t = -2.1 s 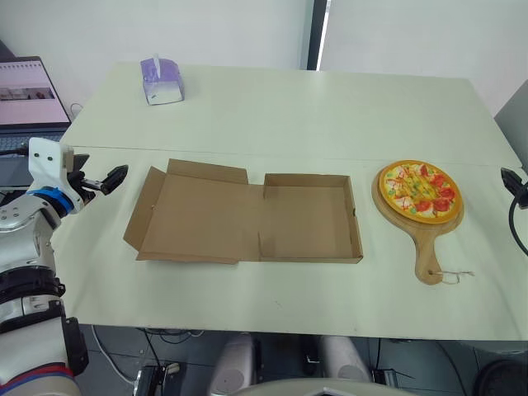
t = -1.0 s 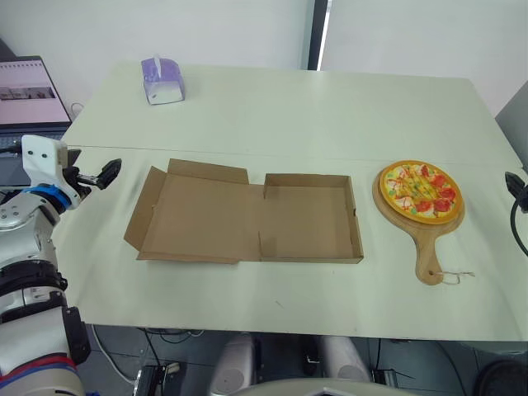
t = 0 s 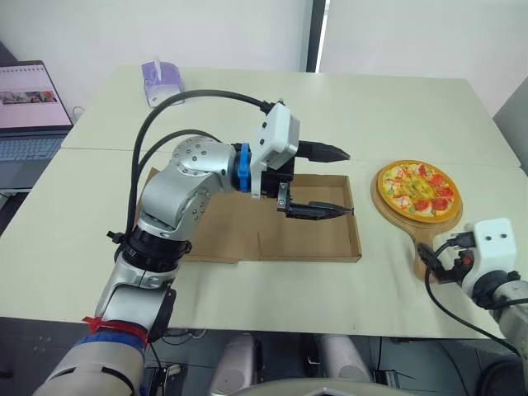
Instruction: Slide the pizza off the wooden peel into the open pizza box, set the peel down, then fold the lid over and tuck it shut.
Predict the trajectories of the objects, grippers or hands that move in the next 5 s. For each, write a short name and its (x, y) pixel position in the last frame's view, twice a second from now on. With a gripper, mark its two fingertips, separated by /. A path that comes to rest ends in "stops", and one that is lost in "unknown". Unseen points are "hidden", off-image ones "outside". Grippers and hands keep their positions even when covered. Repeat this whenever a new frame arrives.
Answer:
toy pizza: (419, 191) (417, 190) (410, 187) (403, 180) (402, 157) (385, 147) (358, 153) (346, 152) (326, 187) (313, 214) (311, 216)
wooden pizza peel: (418, 210) (417, 209) (411, 206) (407, 200) (407, 176) (394, 163) (372, 164) (363, 160) (362, 152) (363, 145) (393, 155)
left gripper: (352, 211)/(351, 158) (353, 213)/(349, 158) (353, 211)/(349, 156) (349, 205)/(344, 152) (327, 188)/(320, 138) (305, 177)/(298, 127) (289, 171)/(283, 122) (284, 171)/(278, 120) (282, 170)/(276, 120) (281, 170)/(275, 121) (287, 179)/(282, 128)
right gripper: (417, 244)/(456, 240) (406, 242)/(443, 239) (402, 236)/(429, 233) (409, 232)/(423, 229) (420, 213)/(437, 206) (417, 202)/(435, 191) (401, 201)/(417, 188) (393, 197)/(408, 182) (393, 190)/(408, 173) (395, 183)/(410, 167) (417, 192)/(432, 180)

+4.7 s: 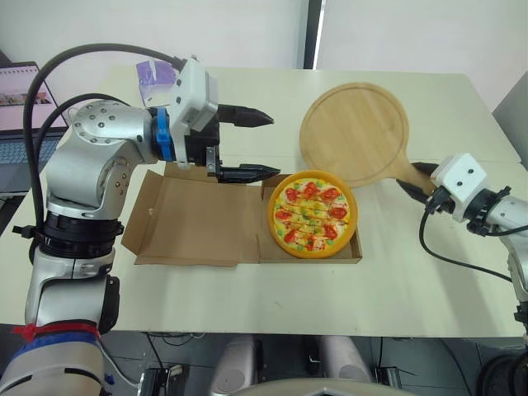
wooden pizza peel: (365, 141) (412, 164) (449, 192) (445, 218) stops
left gripper: (280, 171)/(275, 121) (291, 184)/(286, 133) (301, 197)/(299, 145) (310, 201)/(309, 149) (302, 213)/(291, 168) (263, 240)/(247, 214) (206, 240)/(199, 241) (175, 241)/(172, 258) (171, 252)/(169, 264) (162, 263)/(161, 269) (157, 263)/(156, 269)
right gripper: (396, 179)/(411, 163) (430, 201)/(446, 192) (457, 226)/(474, 222) (455, 230)/(480, 225) (416, 187)/(449, 169) (343, 173)/(365, 135) (304, 192)/(315, 146) (278, 209)/(282, 157) stops

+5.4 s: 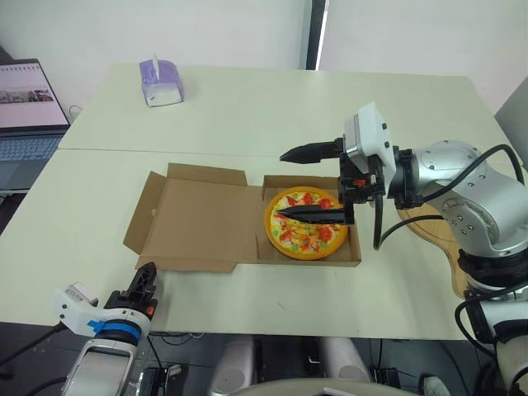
toy pizza: (306, 223) (306, 223) (306, 223) (309, 221) (312, 223) (314, 230) (312, 246) (306, 252) (311, 251) stops
cardboard pizza box: (243, 219) (243, 219) (243, 218) (245, 213) (251, 207) (265, 202) (289, 198) (306, 196) (317, 193) (320, 193) (316, 191)
left gripper: (153, 262)/(152, 268) (157, 256)/(155, 262) (157, 256)/(155, 260) (157, 246)/(156, 250) (162, 227)/(160, 231) (179, 197)/(177, 200) (216, 152)/(212, 153) (252, 127)/(248, 127) (271, 118)/(267, 118) (278, 117)/(274, 116) (271, 117)/(266, 116)
right gripper: (276, 212)/(279, 158) (276, 212)/(279, 158) (286, 203)/(289, 153) (325, 167)/(326, 153) (343, 173)/(345, 169) (352, 195)/(354, 192) (357, 223)/(358, 219) (357, 238)/(358, 233) (364, 224)/(365, 221) (369, 213)/(371, 211) (361, 183)/(375, 171)

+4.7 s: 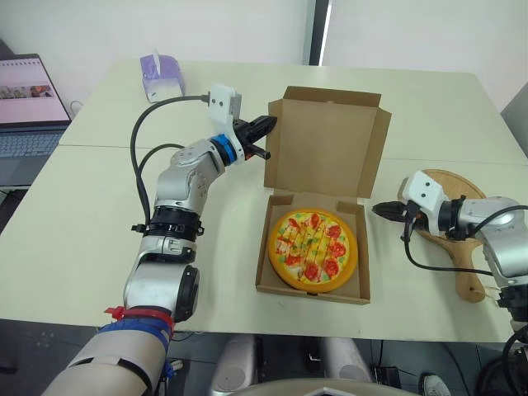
toy pizza: (313, 250) (309, 248) (309, 247) (310, 246) (310, 246) (310, 244) (311, 237) (311, 229) (310, 225) stops
cardboard pizza box: (320, 193) (313, 190) (312, 188) (314, 186) (314, 186) (314, 185) (315, 178) (317, 171) (315, 173) (314, 182) (314, 191)
left gripper: (277, 118)/(273, 117) (266, 116)/(262, 116) (266, 114)/(262, 114) (268, 110)/(264, 110) (269, 111)/(264, 111) (268, 111)/(264, 111) (269, 108)/(264, 108) (270, 104)/(265, 104) (267, 115)/(262, 115) (265, 130)/(260, 131) (265, 145)/(261, 145)
right gripper: (371, 210)/(373, 207) (355, 165)/(377, 147) (351, 130)/(379, 114) (361, 114)/(371, 110) (361, 113)/(367, 111) (359, 112)/(365, 110) (365, 105)/(371, 103) (371, 99)/(376, 96) (369, 102)/(375, 99) (367, 115)/(372, 112) (365, 135)/(373, 131)

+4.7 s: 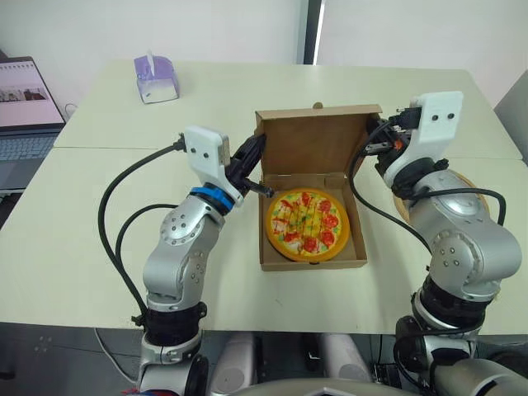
cardboard pizza box: (314, 185) (313, 195) (313, 206) (312, 216) (312, 205) (310, 183) (307, 192) (307, 191) (306, 189) (302, 188) (302, 182)
left gripper: (266, 134)/(261, 135) (265, 152)/(260, 151) (265, 169)/(260, 167) (264, 186)/(260, 183) (268, 191)/(259, 185) (274, 202)/(252, 186) (261, 188)/(227, 167) (243, 126)/(207, 120) (266, 134)/(237, 132) (255, 143)/(248, 142) (255, 138)/(249, 138)
right gripper: (366, 121)/(372, 118) (364, 145)/(373, 139) (362, 169)/(374, 160) (360, 192)/(375, 181) (351, 194)/(391, 173) (390, 183)/(420, 156) (380, 151)/(411, 128) (351, 134)/(380, 117) (331, 139)/(356, 128) (332, 134)/(337, 129) (337, 118)/(342, 114)

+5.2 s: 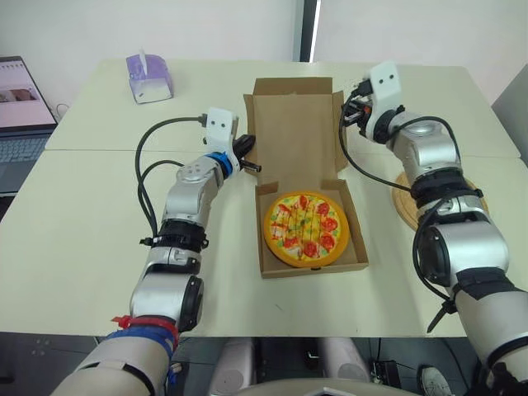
cardboard pizza box: (302, 178) (310, 167) (311, 167) (312, 168) (310, 168) (309, 168) (309, 161) (310, 162) (313, 172) (315, 181) (318, 188)
left gripper: (255, 136)/(249, 135) (262, 129)/(257, 129) (263, 129)/(257, 129) (268, 131)/(254, 127) (271, 108)/(245, 101) (264, 105)/(247, 102) (261, 104)/(255, 103) (264, 108)/(259, 106) (268, 124)/(262, 123) (270, 139)/(264, 138) (269, 153)/(264, 153)
right gripper: (342, 107)/(347, 103) (345, 111)/(377, 94) (357, 96)/(371, 89) (364, 91)/(369, 88) (362, 92)/(368, 89) (361, 92)/(366, 89) (361, 84)/(367, 82) (364, 89)/(370, 86) (368, 105)/(374, 103) (371, 119)/(377, 117) (372, 132)/(378, 128)

